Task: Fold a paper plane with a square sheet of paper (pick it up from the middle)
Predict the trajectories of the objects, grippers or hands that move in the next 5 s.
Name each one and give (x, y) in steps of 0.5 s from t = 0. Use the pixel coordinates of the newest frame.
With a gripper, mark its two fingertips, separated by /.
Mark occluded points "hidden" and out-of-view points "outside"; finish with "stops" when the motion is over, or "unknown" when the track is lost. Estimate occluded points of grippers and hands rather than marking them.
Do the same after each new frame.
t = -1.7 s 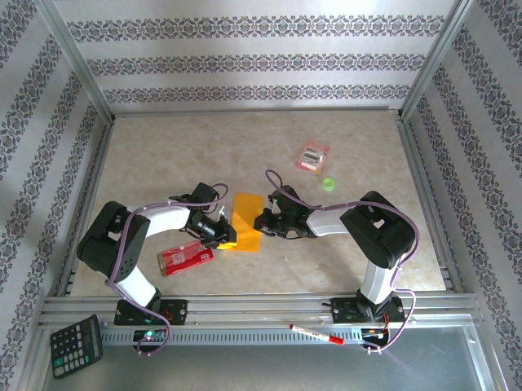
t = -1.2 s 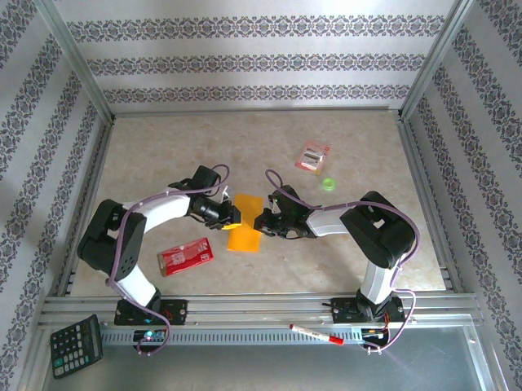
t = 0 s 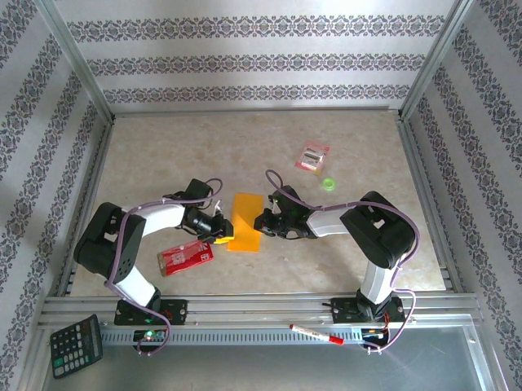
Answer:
robot's left gripper: (229, 240)/(234, 238) (232, 244)/(236, 242) (243, 208)/(248, 206) (237, 208)/(242, 205) (236, 223)/(238, 221) (235, 231)/(235, 230) (234, 232)/(234, 232) (233, 234)/(235, 233) (233, 236)/(233, 236) (233, 235)/(233, 235) (237, 235)/(237, 235)

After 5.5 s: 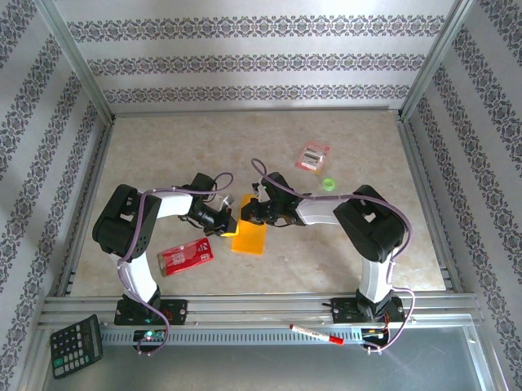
robot's right gripper: (241, 218)/(241, 218) (237, 218)/(237, 218) (238, 218)/(238, 218) (240, 213)/(240, 213) (242, 208)/(242, 208) (243, 200)/(243, 200) (244, 195)/(244, 195) (253, 195)/(253, 195) (250, 200)/(250, 200) (242, 210)/(242, 210) (244, 204)/(244, 204)

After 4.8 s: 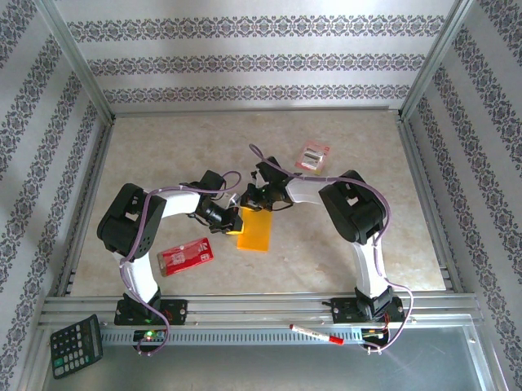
robot's left gripper: (242, 234)/(242, 234) (242, 235)/(242, 235) (242, 235)/(242, 235) (242, 234)/(242, 234) (242, 233)/(242, 233) (242, 233)/(243, 232) (242, 225)/(242, 225) (244, 218)/(244, 218) (245, 220)/(245, 220) (246, 230)/(246, 229) (251, 241)/(251, 241)
robot's right gripper: (242, 205)/(242, 205) (244, 203)/(244, 203) (245, 198)/(245, 198) (261, 182)/(261, 182) (245, 202)/(245, 202) (245, 207)/(245, 207) stops

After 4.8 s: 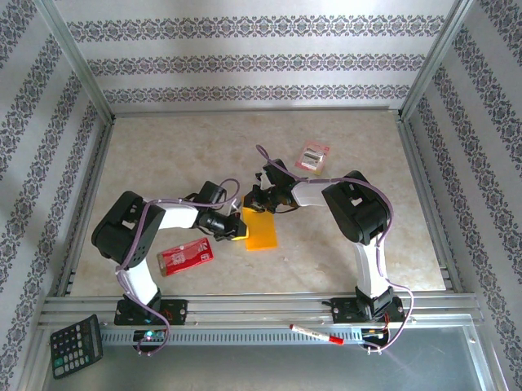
robot's left gripper: (248, 237)/(248, 237) (254, 246)/(254, 246) (255, 256)/(255, 256) (239, 228)/(242, 227) (250, 215)/(251, 215) stops
robot's right gripper: (245, 207)/(245, 207) (245, 207)/(245, 207) (245, 207)/(245, 207) (251, 205)/(251, 205) (271, 213)/(279, 216) (273, 233)/(285, 235) (270, 243)/(280, 246) (269, 246)/(279, 249) (264, 242)/(275, 245) (262, 240)/(273, 242) (261, 237)/(272, 240)

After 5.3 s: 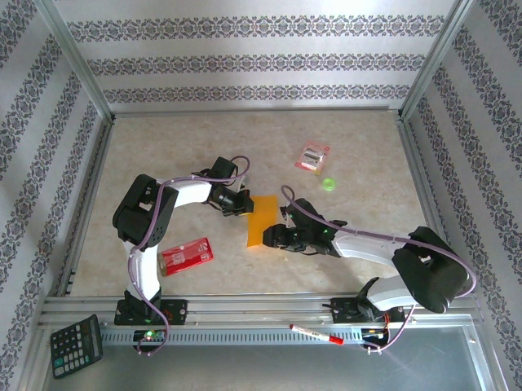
robot's left gripper: (253, 213)/(253, 213) (253, 213)/(253, 213) (253, 213)/(253, 213) (253, 213)/(253, 213) (253, 213)/(253, 213) (253, 213)/(253, 213) (252, 213)/(252, 213) (247, 207)/(262, 210) (258, 237)/(273, 252) (266, 236)/(273, 245) (271, 239)/(271, 239)
robot's right gripper: (264, 240)/(274, 243) (264, 240)/(275, 243) (264, 240)/(274, 242) (263, 241)/(273, 242) (265, 236)/(275, 238) (263, 223)/(272, 225) (271, 224)/(271, 224) (274, 219)/(274, 219) stops

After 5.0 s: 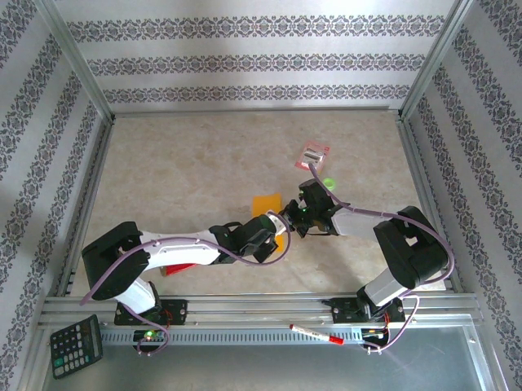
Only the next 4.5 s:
robot's left gripper: (271, 239)/(271, 239) (278, 247)/(278, 247) (277, 245)/(277, 245) (272, 241)/(272, 241) (270, 240)/(270, 240) (266, 238)/(266, 238) (265, 228)/(265, 228) stops
robot's right gripper: (276, 222)/(276, 222) (288, 209)/(291, 213) (276, 211)/(278, 213) (270, 207)/(272, 209) (271, 210)/(273, 212) (273, 214)/(275, 215) stops

